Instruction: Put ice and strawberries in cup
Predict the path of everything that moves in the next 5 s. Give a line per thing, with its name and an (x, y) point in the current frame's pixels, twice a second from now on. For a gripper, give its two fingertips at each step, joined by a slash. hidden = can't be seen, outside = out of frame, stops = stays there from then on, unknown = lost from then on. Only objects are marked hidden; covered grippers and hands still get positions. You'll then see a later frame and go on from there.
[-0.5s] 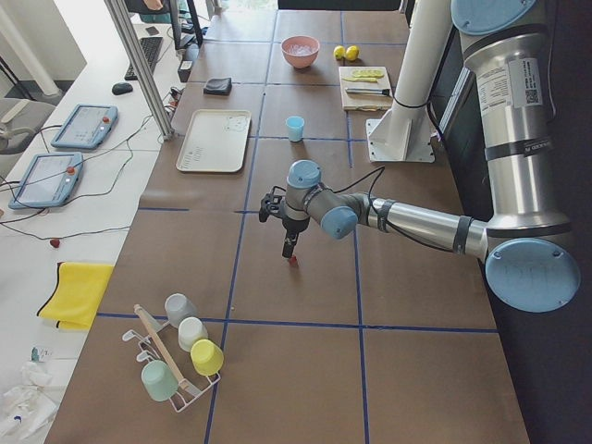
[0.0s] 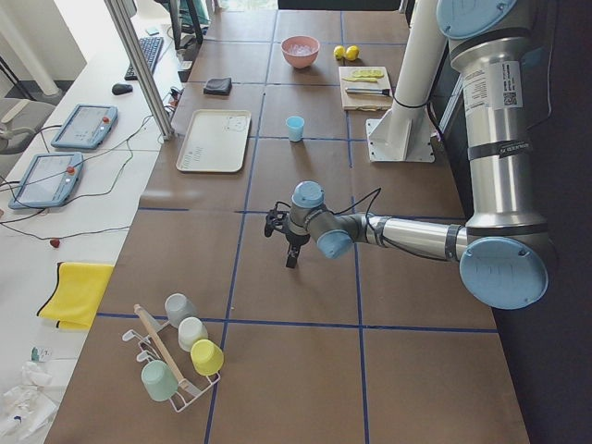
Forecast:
small red strawberry: hidden hidden hidden (293, 260) (295, 254) (296, 245) (300, 199) (304, 153) hidden hidden hidden
robot's left gripper: (291, 265)/(296, 243) (289, 267)/(294, 246) (288, 267)/(293, 246) (289, 265)/(292, 250) (289, 259)/(291, 252) (293, 249)/(294, 241) (296, 217)/(297, 209) (295, 149)/(297, 143) (308, 128)/(309, 123) (296, 119)/(297, 114) (289, 118)/(290, 113)

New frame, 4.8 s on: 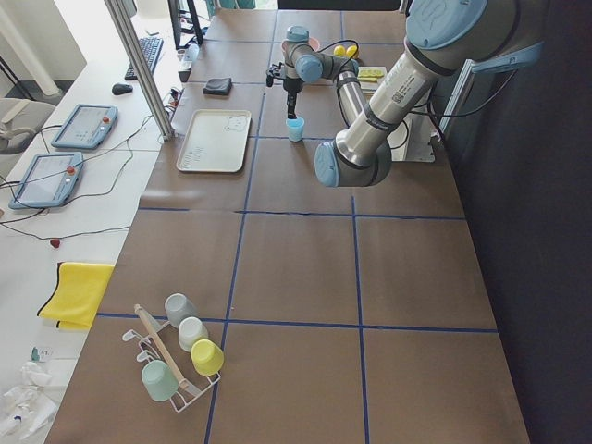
robot's left gripper: (291, 117)/(291, 113) (289, 118)/(289, 113) (289, 119)/(290, 107) (286, 125)/(289, 111) (264, 152)/(272, 136) (234, 196)/(248, 176) (248, 254)/(258, 226) (270, 294)/(280, 263) (282, 313)/(291, 280) (283, 322)/(292, 289) (282, 324)/(292, 291)

